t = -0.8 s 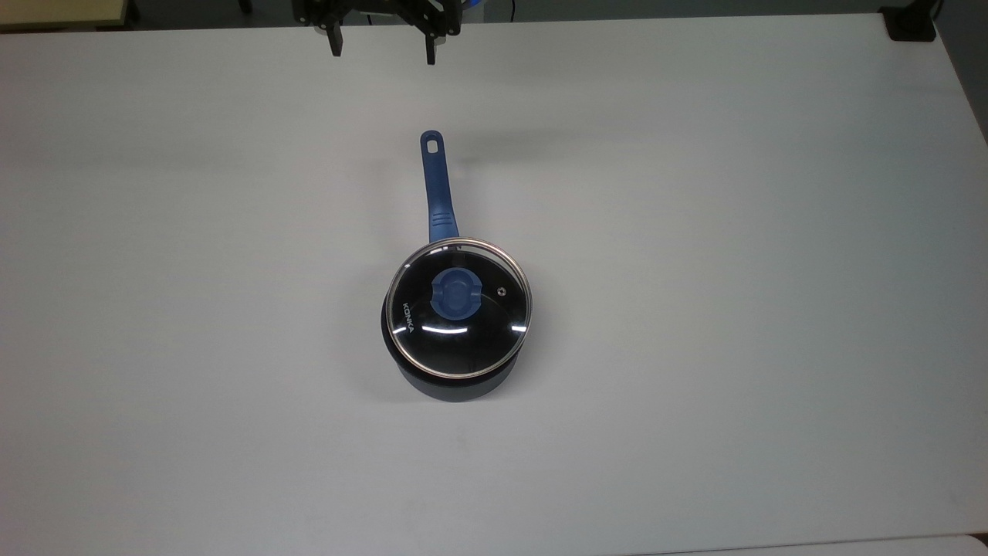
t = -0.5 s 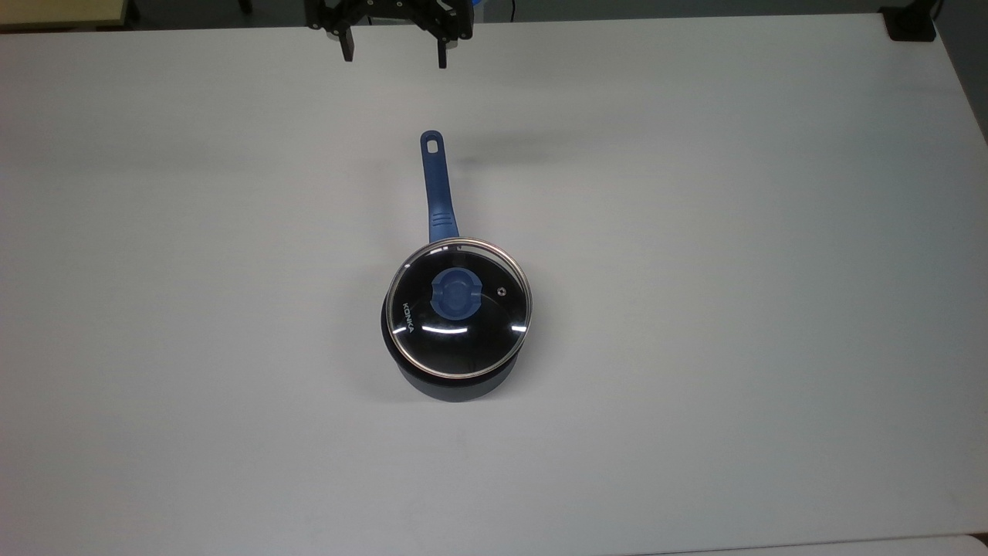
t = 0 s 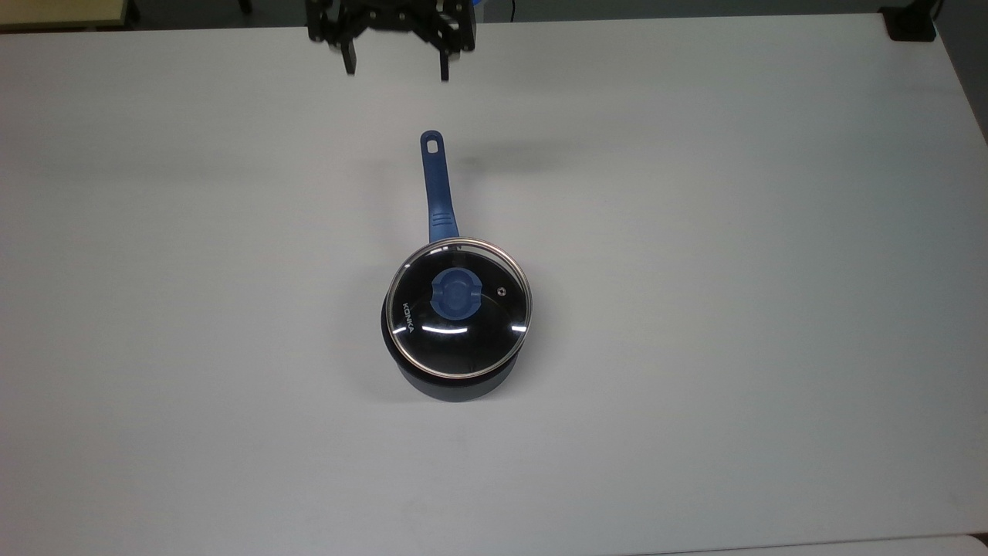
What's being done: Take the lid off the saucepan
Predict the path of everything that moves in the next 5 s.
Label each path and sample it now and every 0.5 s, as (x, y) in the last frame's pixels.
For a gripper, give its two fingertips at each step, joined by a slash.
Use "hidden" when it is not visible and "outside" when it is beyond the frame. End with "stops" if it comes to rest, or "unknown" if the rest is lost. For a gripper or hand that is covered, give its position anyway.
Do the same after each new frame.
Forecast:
glass lid with blue knob: (459, 309) (459, 309) (459, 309) (460, 310) (465, 312) (465, 312) (466, 314) (446, 299) (340, 236) (307, 204) (329, 206)
black two-finger gripper: (350, 74)/(445, 80) (363, 190)/(454, 196) (394, 251)/(482, 258) (420, 294)/(504, 302) (429, 301)/(507, 306) (428, 306)/(500, 312) (430, 310)/(490, 315) (414, 296)/(472, 304) (306, 236)/(365, 243) (275, 203)/(329, 208) (301, 203)/(351, 205)

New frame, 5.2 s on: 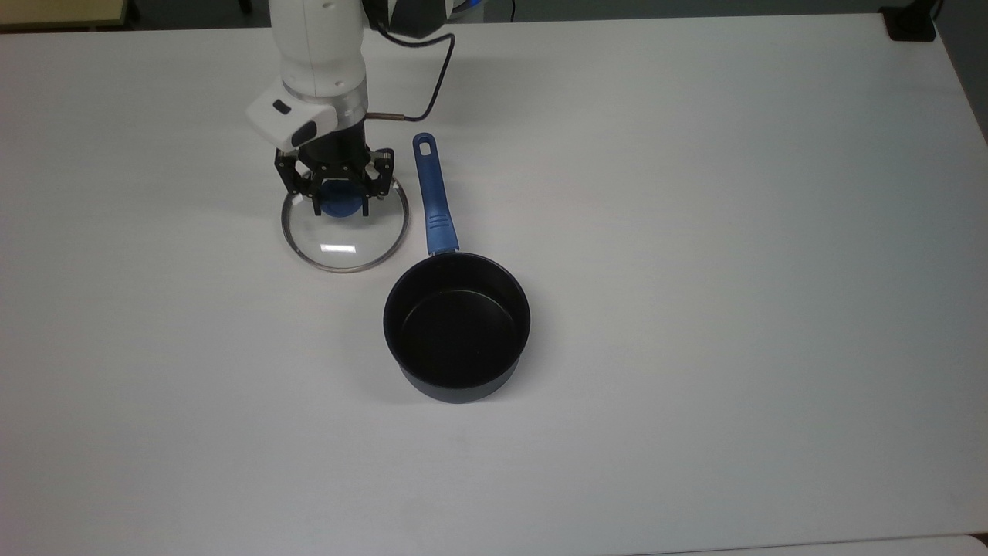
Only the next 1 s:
black two-finger gripper: (318, 215)/(366, 216) (294, 213)/(366, 216) (255, 157)/(342, 163)

